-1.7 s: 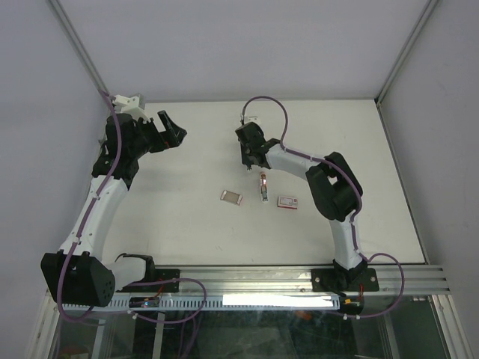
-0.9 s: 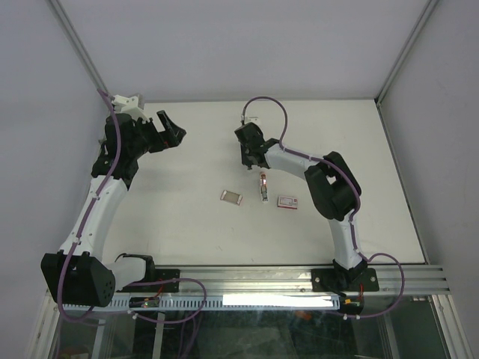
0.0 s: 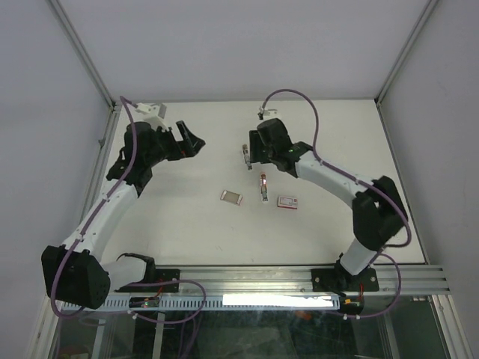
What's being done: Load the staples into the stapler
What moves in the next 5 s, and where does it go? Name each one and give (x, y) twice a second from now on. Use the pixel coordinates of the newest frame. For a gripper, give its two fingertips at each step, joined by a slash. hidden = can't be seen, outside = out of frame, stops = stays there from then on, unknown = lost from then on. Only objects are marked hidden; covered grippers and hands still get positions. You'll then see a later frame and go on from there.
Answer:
pink mini stapler: (263, 187) (263, 187) (263, 187) (263, 187) (260, 189) (245, 184) hidden hidden hidden hidden hidden
robot's left gripper: (183, 145)/(204, 142) (249, 172)/(265, 179) (261, 170)/(273, 178) (265, 174)/(269, 177) (257, 178)/(260, 180) (242, 174)/(246, 176) (245, 175)/(249, 177) (246, 179)/(261, 190) (225, 168)/(247, 174) (205, 178)/(225, 175) (205, 178)/(224, 175)
robot's right gripper: (253, 154)/(267, 152) (285, 181)/(301, 182) (287, 179)/(302, 181) (288, 178)/(303, 180) (289, 178)/(304, 180) (289, 179)/(304, 181) (289, 179)/(304, 181) (290, 179)/(304, 181) (267, 183)/(284, 179) (246, 192)/(260, 183) (246, 192)/(255, 186)

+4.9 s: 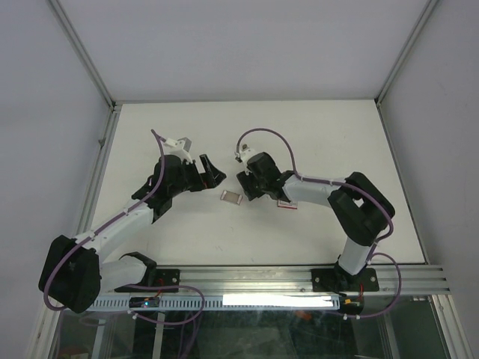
pink mini stapler: hidden hidden hidden (239, 195) (242, 196) (244, 190) (245, 184) (246, 183) (247, 185) stops
robot's left gripper: (205, 178)/(225, 175) (206, 180)/(224, 178) (219, 179)/(231, 188) (240, 192)/(243, 207) (242, 199)/(243, 205) (244, 199)/(246, 204) (243, 183)/(246, 189) stops
robot's right gripper: (246, 192)/(255, 186) (248, 191)/(253, 187) (242, 190)/(246, 186) (242, 205)/(243, 200) (245, 210)/(246, 205) (254, 184)/(264, 172) (258, 168)/(266, 174) (246, 175)/(253, 184) (247, 178)/(249, 181) stops

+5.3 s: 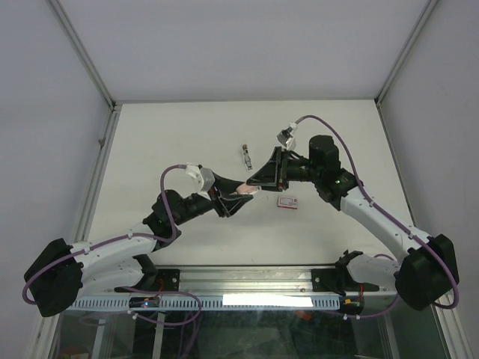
pink mini stapler: (249, 189) (249, 192) (249, 192) (249, 190) (248, 188) (247, 186) (250, 193) (251, 194) (268, 180) hidden hidden
robot's left gripper: (246, 183)/(252, 194) (244, 184)/(254, 201) (249, 190)/(253, 197) (250, 190)/(253, 196) (249, 188)/(252, 194) (248, 187)/(251, 192) (250, 192)/(253, 198) (251, 191)/(255, 197) (247, 185)/(261, 206) (216, 166)/(236, 176) (214, 173)/(234, 179)
robot's right gripper: (247, 183)/(250, 186) (247, 186)/(250, 188) (248, 187)/(251, 189) (246, 186)/(254, 191) (249, 187)/(253, 190) (249, 186)/(252, 188) (245, 184)/(253, 193) (249, 192)/(251, 194) (252, 188)/(256, 190) (305, 165)/(310, 167) (312, 171)/(317, 173)

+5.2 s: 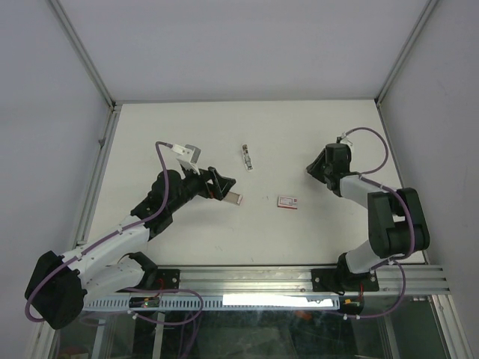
white mini stapler: (247, 157) (247, 157) (247, 157) (247, 157) hidden hidden hidden hidden (252, 193) (252, 193) hidden
robot's left gripper: (214, 173)/(234, 179) (214, 173)/(234, 179) (207, 174)/(228, 178) (186, 168)/(207, 164) (184, 170)/(205, 166) (185, 171)/(205, 168) (195, 179)/(214, 177) (227, 176)/(244, 178) (242, 177)/(258, 181) (247, 180)/(263, 187) (253, 185)/(269, 196)
robot's right gripper: (310, 168)/(315, 171) (307, 164)/(321, 175) (322, 162)/(342, 174) (251, 163)/(270, 162) (246, 167)/(255, 165) (247, 168)/(252, 167) (254, 202)/(261, 196) (257, 195)/(274, 187) (269, 196)/(285, 192) (266, 206)/(271, 205) (264, 208)/(265, 208)

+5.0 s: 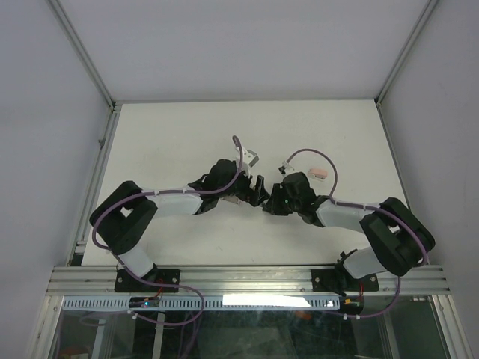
white mini stapler: hidden hidden hidden hidden hidden (240, 199) (242, 202) (245, 206) (246, 208) (245, 193) (247, 186)
robot's left gripper: (253, 185)/(269, 196) (255, 189)/(271, 202) (230, 172)/(249, 180) (216, 173)/(235, 178) (216, 179)/(234, 184) (226, 186)/(239, 197) (244, 199)/(247, 215) (244, 204)/(246, 216) (246, 208)/(246, 213) (242, 189)/(244, 196) (244, 184)/(247, 191)
robot's right gripper: (264, 208)/(265, 208) (262, 207)/(263, 207) (259, 203)/(273, 200) (255, 200)/(266, 195) (257, 202)/(261, 200) (246, 200)/(249, 197) (246, 214)/(246, 211) (251, 218)/(251, 215) (249, 216)/(253, 201) (257, 177)/(267, 177) (250, 179)/(257, 186)

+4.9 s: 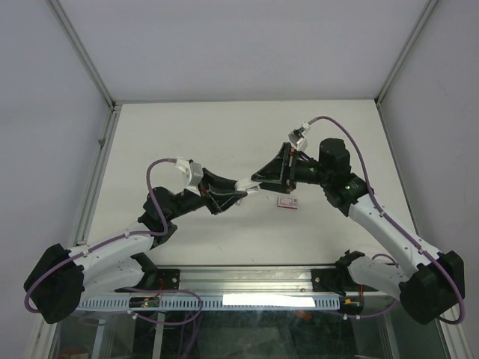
white mini stapler: (247, 185) (248, 187) (248, 189) (248, 191) (247, 190) (247, 188) (246, 187) (248, 188) (249, 188) (249, 191) (251, 205)
robot's left gripper: (244, 184)/(246, 191) (244, 184)/(247, 190) (245, 185)/(249, 195) (247, 190)/(250, 196) (247, 188)/(250, 194) (247, 187)/(250, 194) (247, 185)/(250, 192) (248, 184)/(251, 191) (248, 186)/(251, 192) (249, 193)/(252, 199) (254, 206)/(255, 212)
robot's right gripper: (252, 178)/(258, 185) (247, 182)/(249, 185) (247, 185)/(250, 188) (245, 186)/(251, 190) (247, 185)/(249, 188) (240, 183)/(247, 191) (241, 184)/(244, 189) (238, 188)/(241, 191) (236, 184)/(241, 193) (255, 175)/(263, 180) (260, 200)/(263, 191)

